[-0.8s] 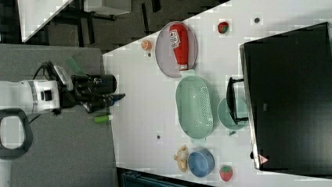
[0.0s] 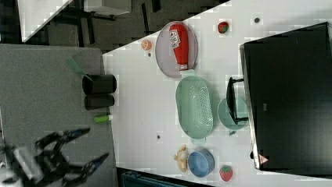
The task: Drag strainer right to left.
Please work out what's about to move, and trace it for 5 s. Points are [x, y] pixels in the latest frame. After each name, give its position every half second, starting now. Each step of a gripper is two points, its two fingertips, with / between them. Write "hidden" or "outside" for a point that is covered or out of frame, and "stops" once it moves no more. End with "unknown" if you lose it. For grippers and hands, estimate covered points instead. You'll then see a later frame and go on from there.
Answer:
green oval strainer: [195, 107] [195, 107] [195, 107] [195, 107] [192, 108] [187, 109] [180, 110] [172, 111] [164, 112] [156, 113] [148, 113]
black robot gripper: [90, 130]/[109, 154] [167, 112]/[177, 133] [186, 100]/[192, 121] [198, 99]/[201, 120] [193, 102]/[196, 122] [183, 103]/[186, 122] [177, 104]/[180, 123] [170, 105]/[173, 123] [164, 106]/[166, 124] [155, 106]/[157, 124] [146, 105]/[148, 125]

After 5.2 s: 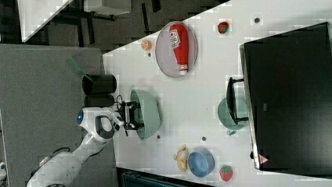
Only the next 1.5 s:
black robot gripper: [143, 105]/[145, 125] [138, 105]/[139, 122] [128, 107]/[130, 125] [120, 110]/[122, 127]

